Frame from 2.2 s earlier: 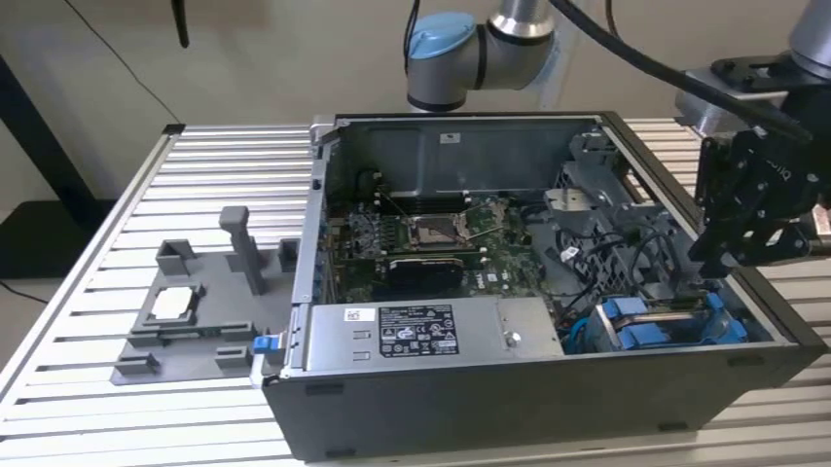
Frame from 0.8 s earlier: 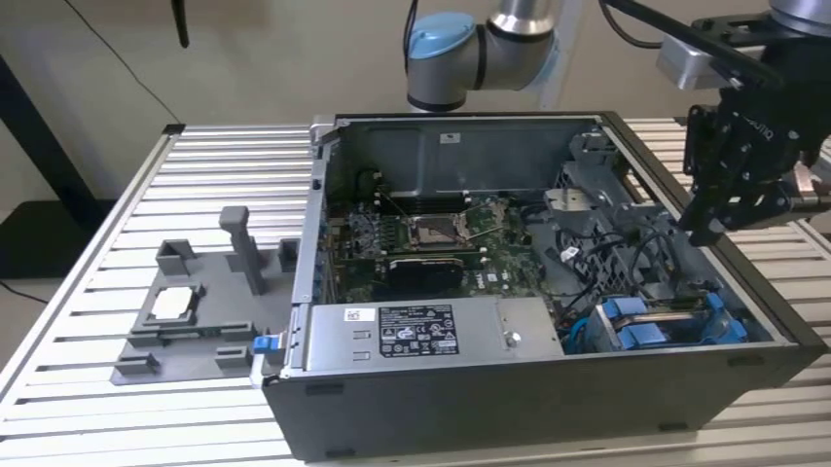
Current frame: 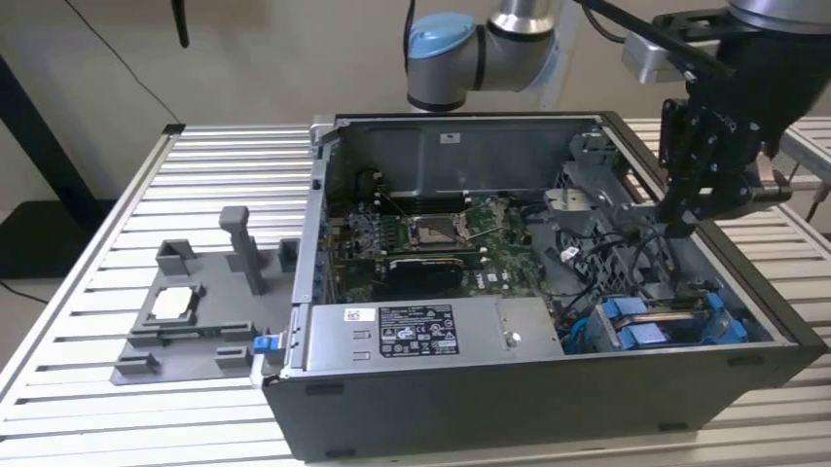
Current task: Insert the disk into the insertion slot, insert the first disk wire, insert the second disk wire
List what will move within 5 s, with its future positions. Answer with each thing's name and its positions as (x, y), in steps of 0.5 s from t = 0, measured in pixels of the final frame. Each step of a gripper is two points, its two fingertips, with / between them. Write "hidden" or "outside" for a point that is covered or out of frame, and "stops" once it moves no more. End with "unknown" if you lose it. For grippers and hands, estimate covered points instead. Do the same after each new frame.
gripper: (665, 221)/(674, 235) (651, 221)/(659, 235) (644, 222)/(652, 235) (639, 222)/(647, 235) (635, 221)/(643, 235) (632, 221)/(642, 235) (628, 220)/(638, 233) (622, 221)/(632, 234) (618, 223)/(628, 236) stops

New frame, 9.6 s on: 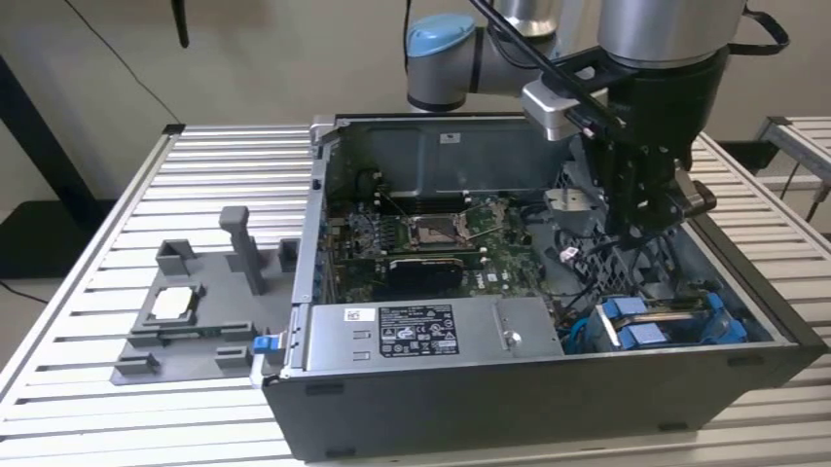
black disk cable: (600, 248) (601, 248) (601, 248) (603, 248) (606, 248) (612, 250) (615, 252) (619, 255) (622, 258) stops
gripper: (615, 233)/(627, 245) (619, 236)/(624, 242) (620, 237)/(624, 241) (622, 240)/(626, 245) (627, 247)/(632, 251) (636, 256)/(640, 260) (643, 263)/(647, 268) (651, 269)/(655, 274) (657, 274)/(662, 279) (661, 278)/(665, 283) (659, 282)/(664, 287)

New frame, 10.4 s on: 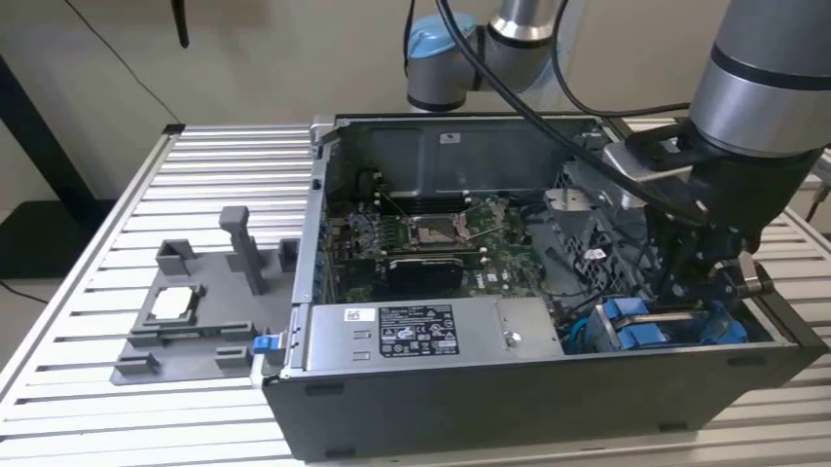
gripper: (662, 295)/(666, 300) (662, 295)/(665, 301) (659, 294)/(663, 299) (658, 292)/(661, 297) (658, 292)/(661, 297) (661, 292)/(664, 298) (663, 294)/(666, 299) (661, 289)/(669, 304) (665, 280)/(675, 298) (672, 268)/(684, 287) (683, 253)/(695, 271)

